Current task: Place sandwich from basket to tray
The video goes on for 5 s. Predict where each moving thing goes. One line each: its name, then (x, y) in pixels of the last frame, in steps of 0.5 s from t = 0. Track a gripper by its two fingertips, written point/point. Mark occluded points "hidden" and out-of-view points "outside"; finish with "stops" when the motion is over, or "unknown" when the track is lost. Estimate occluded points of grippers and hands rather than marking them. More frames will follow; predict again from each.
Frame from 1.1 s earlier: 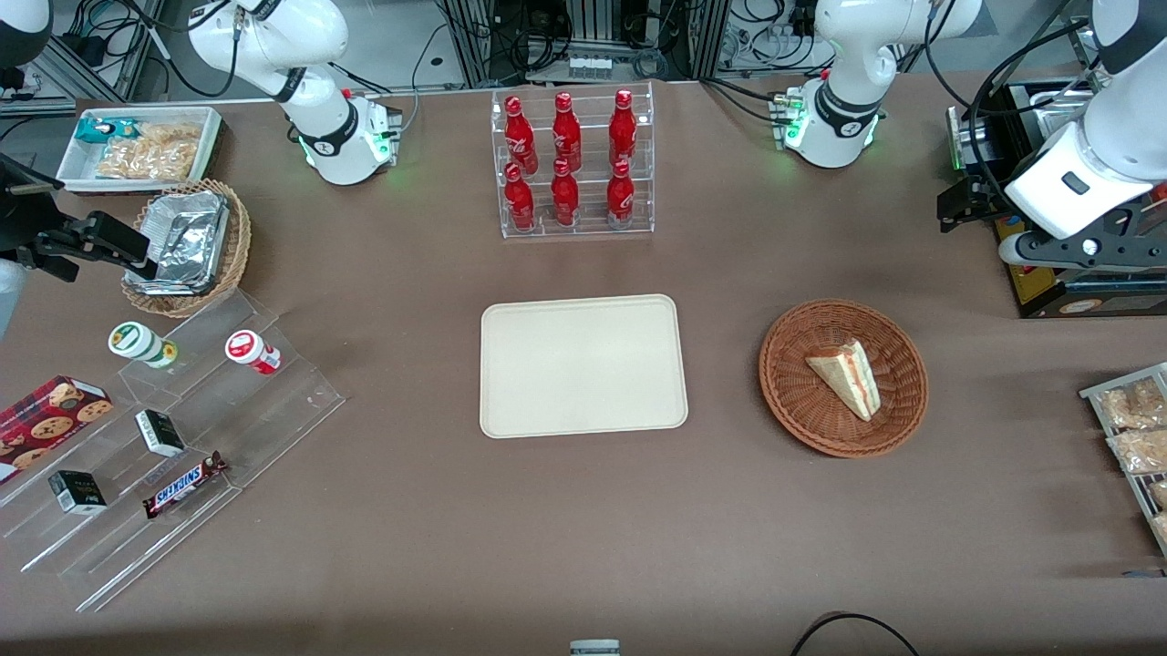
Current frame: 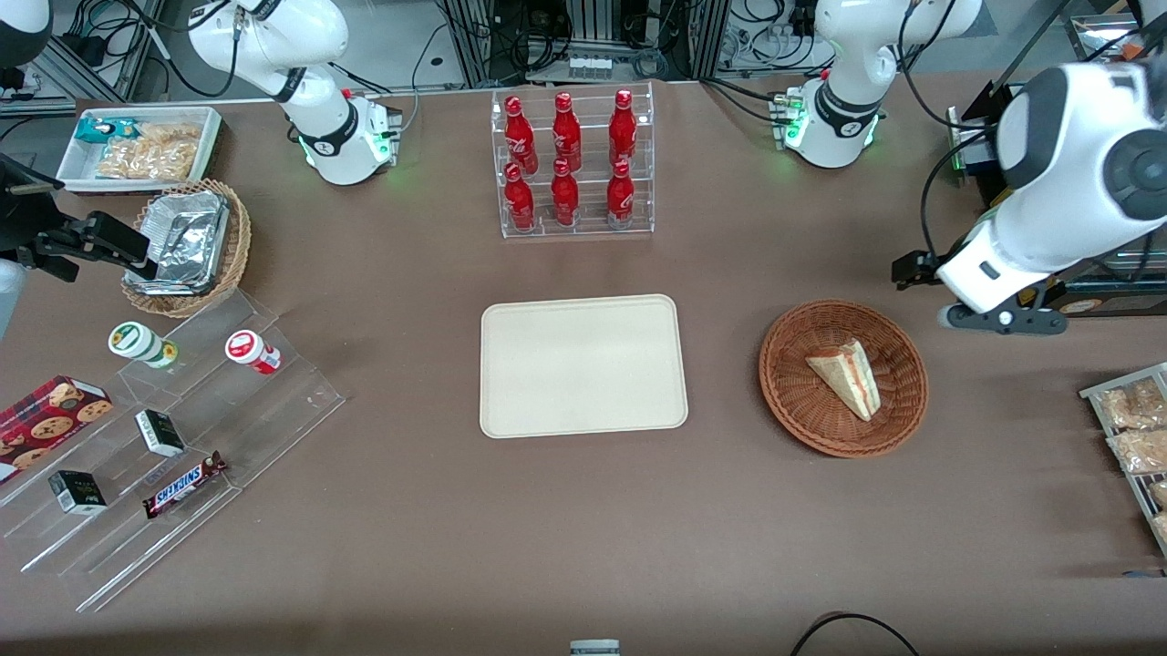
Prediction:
wedge sandwich: (846, 377) (846, 377) (846, 377) (846, 377) (846, 377) (846, 375) (828, 366) (761, 359) (692, 361) (624, 367) (591, 368)
gripper: (902, 284)/(966, 289) (877, 312)/(935, 307) (863, 338)/(910, 316) (839, 362)/(879, 333) (827, 378)/(865, 351) (835, 372)/(852, 359) (829, 351)/(838, 346) (752, 330)/(759, 327) (668, 334)/(676, 331) (605, 343)/(613, 342) (582, 347)/(590, 346)

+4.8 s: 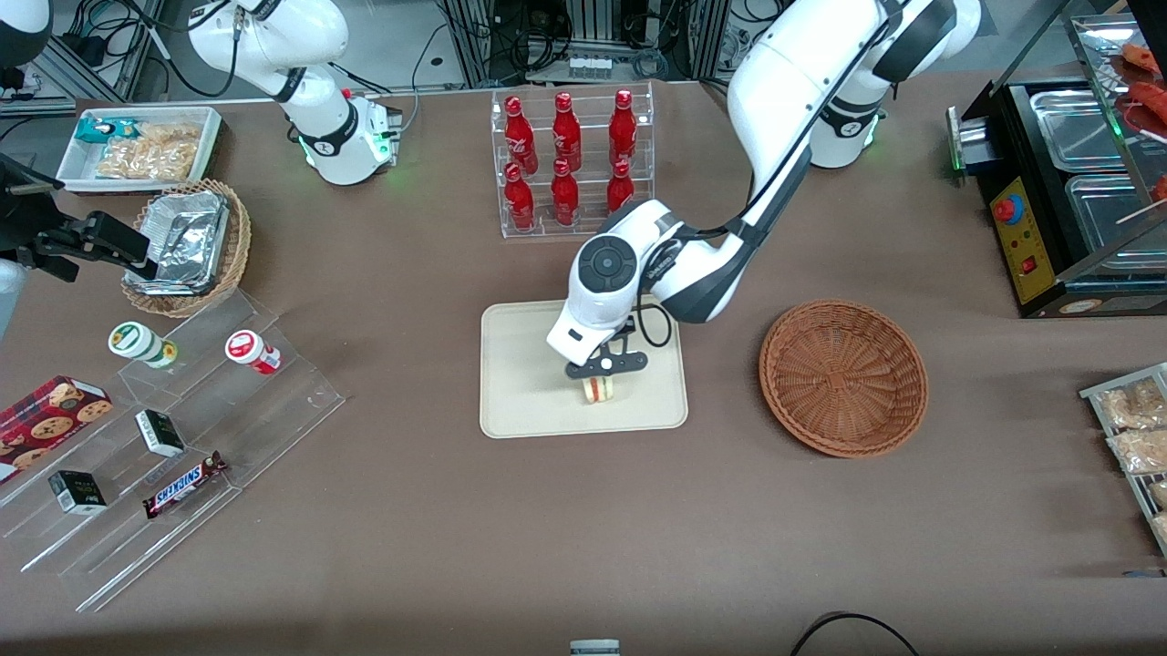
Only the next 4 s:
gripper: (588, 344)/(596, 343) (582, 350)/(589, 349) (557, 349)/(597, 345) (557, 327)/(611, 322) (624, 325)/(681, 316) (705, 331)/(764, 315) (770, 312)/(831, 301) (861, 256)/(927, 253) (938, 225)/(1010, 229)

